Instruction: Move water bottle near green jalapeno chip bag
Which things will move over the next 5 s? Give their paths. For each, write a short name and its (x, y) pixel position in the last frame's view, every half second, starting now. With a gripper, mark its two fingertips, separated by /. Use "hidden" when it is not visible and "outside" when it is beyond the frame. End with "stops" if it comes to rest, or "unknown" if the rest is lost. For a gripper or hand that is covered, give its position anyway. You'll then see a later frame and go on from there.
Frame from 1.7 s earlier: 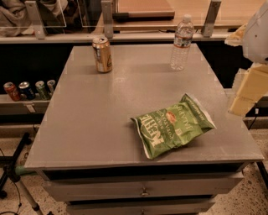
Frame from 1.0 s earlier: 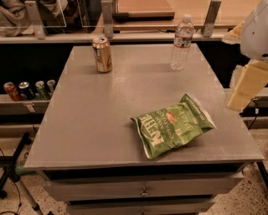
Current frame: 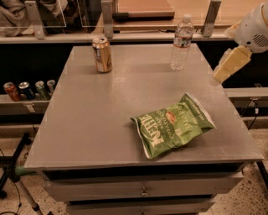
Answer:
white robot gripper with yellow fingers: (214, 82)/(215, 72) (210, 79)/(212, 68) (204, 74)/(207, 63) (198, 69)/(201, 59) (193, 65)/(196, 55) (187, 62)/(192, 51) (182, 58)/(188, 47) (177, 55)/(185, 43) (174, 53)/(182, 40) (170, 50)/(179, 37) (168, 48)/(178, 36)

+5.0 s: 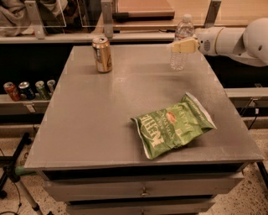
clear plastic water bottle: (182, 44) (182, 43) (182, 40) (181, 36) (175, 34) (169, 36) (169, 38) (166, 41) (162, 47) (157, 53) (151, 60)
white robot gripper with yellow fingers: (168, 48)/(178, 36) (170, 44)/(176, 36) (171, 41)/(175, 34) (170, 38)/(174, 31) (165, 38)/(169, 30) (160, 41)/(164, 31) (159, 43)/(163, 33) (157, 46)/(161, 36) (153, 52)/(157, 42) (149, 59)/(151, 47) (143, 65)/(145, 54)

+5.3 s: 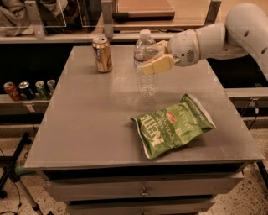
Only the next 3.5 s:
clear plastic water bottle: (146, 64) (147, 68) (149, 72) (151, 74) (153, 76) (154, 78) (154, 77) (157, 79)
white robot gripper with yellow fingers: (139, 70)/(140, 58) (139, 75)/(141, 62) (142, 79)/(144, 66) (143, 81)/(145, 68) (145, 83)/(146, 70) (146, 85)/(148, 70) (145, 85)/(149, 67) (153, 95)/(153, 61)

